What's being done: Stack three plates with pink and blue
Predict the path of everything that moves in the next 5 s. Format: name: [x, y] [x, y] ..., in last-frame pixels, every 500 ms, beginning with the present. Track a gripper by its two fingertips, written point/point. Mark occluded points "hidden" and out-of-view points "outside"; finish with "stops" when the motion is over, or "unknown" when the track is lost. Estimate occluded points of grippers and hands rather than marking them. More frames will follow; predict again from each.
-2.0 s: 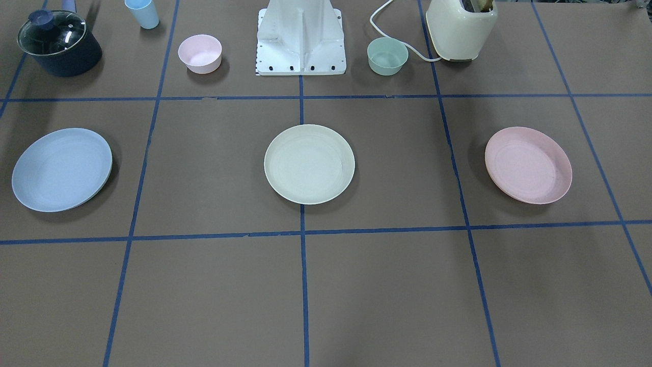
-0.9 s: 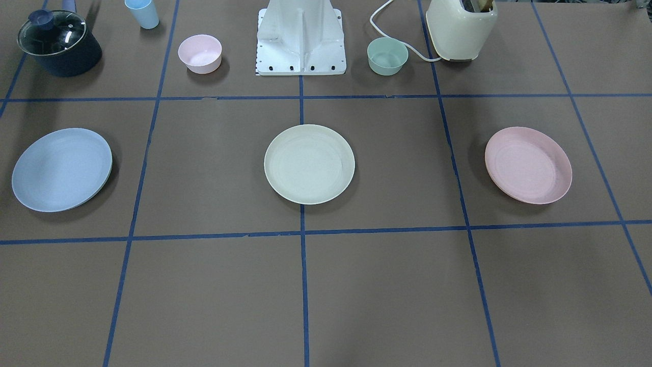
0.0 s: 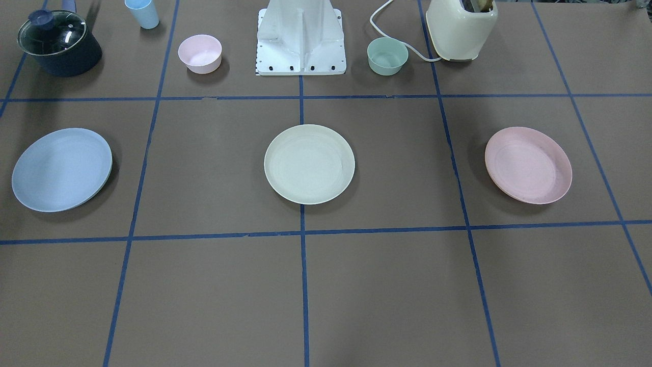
pink plate: [529, 165] [529, 165] [529, 165] [523, 164] [514, 163] [505, 161] [457, 157] [402, 153] [362, 153] [324, 155] [308, 158]
robot's left gripper: outside [651, 165]/[609, 145] [606, 163]/[570, 152] [591, 168]/[557, 161] [573, 172]/[551, 167] [552, 170]/[551, 170] [528, 164]/[527, 164] [462, 161]/[461, 161] [379, 148]/[378, 148] [356, 152]/[355, 152] [361, 154]/[347, 151]

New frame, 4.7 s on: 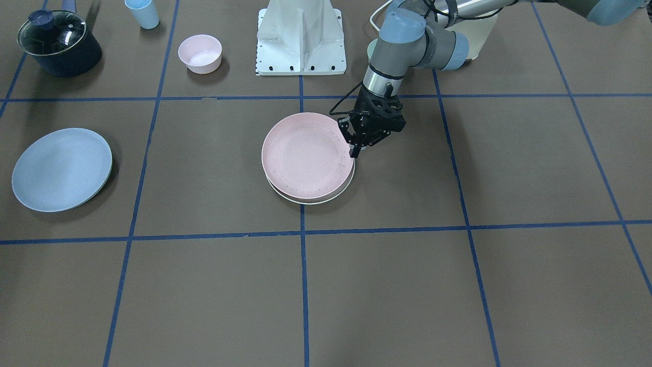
blue plate: [62, 170] [62, 170] [62, 170] [62, 170] [63, 170] [71, 168] [112, 163] [161, 160] [219, 160] [278, 159] [305, 160]
robot's left gripper: [355, 156]/[353, 155] [372, 143]/[347, 137] [404, 124]/[368, 112] [405, 123]/[369, 111] [405, 123]/[369, 111] [405, 123]/[369, 111] [405, 123]/[369, 111] [405, 123]/[369, 111] [431, 131]/[393, 116] [452, 136]/[413, 121] [453, 137]/[414, 122]
robot's right gripper: outside outside [34, 160]/outside [49, 167]/[18, 172] [57, 171]/[31, 176] [51, 175]/[47, 176] [68, 170]/[67, 170] [145, 170]/[143, 170] [246, 155]/[244, 155] [270, 148]/[262, 149] [272, 158]/[241, 158]

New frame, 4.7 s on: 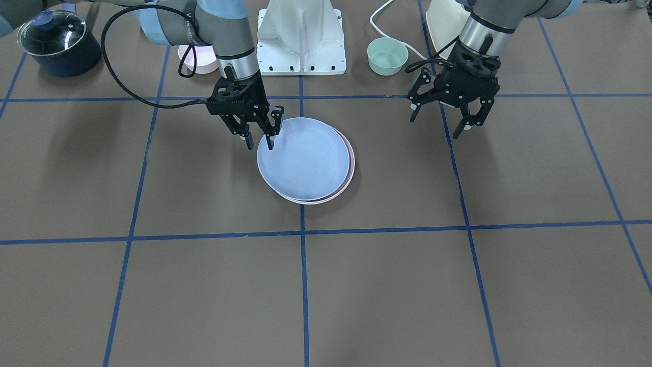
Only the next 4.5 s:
robot's left gripper: [453, 136]/[414, 121] [454, 139]/[415, 126] [486, 146]/[445, 136] [574, 150]/[526, 139] outside/[619, 128] outside outside outside stops
robot's right gripper: [278, 151]/[262, 151] [248, 168]/[210, 168] [126, 191]/[80, 197] outside outside outside stops

